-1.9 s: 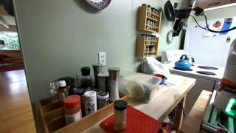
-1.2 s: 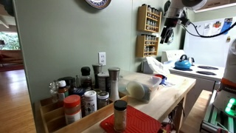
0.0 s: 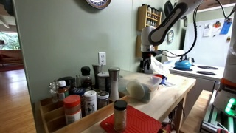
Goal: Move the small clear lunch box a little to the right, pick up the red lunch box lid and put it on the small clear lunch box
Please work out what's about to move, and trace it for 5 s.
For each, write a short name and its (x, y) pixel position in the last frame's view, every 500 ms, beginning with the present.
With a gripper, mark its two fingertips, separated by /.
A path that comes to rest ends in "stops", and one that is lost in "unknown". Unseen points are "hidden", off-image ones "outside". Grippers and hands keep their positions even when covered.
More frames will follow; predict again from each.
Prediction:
gripper: (148, 70)/(143, 73) (146, 74)/(143, 76) (144, 76)/(144, 76) (144, 70)/(144, 70) (145, 71)/(145, 72) (147, 67)/(143, 68) (152, 63)/(145, 64) (153, 64)/(144, 65) (159, 72)/(147, 73) (160, 80)/(148, 78) (162, 84)/(150, 82)

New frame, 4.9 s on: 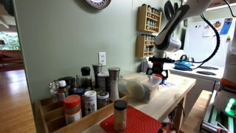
red lunch box lid: (153, 87) (153, 87) (153, 87) (153, 87) (153, 87) (152, 82) (149, 72) (146, 66) (145, 68) (144, 68) (144, 71)
gripper: (162, 83)/(150, 81) (161, 86)/(149, 83) (159, 88)/(148, 84) (158, 90)/(149, 87) (157, 88)/(148, 86) (158, 84)/(149, 83) (152, 73)/(144, 71) (150, 67)/(142, 66) (149, 68)/(142, 67) (148, 69)/(141, 68) (148, 72)/(141, 71)

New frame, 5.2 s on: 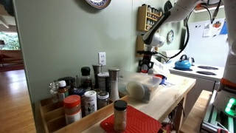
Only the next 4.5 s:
gripper: (148, 73)/(141, 71) (147, 73)/(141, 72) (146, 73)/(141, 72) (146, 73)/(140, 72) (147, 74)/(141, 72) (147, 74)/(141, 73) (148, 74)/(139, 72) (148, 70)/(139, 69) (149, 62)/(140, 60) (151, 58)/(142, 57)

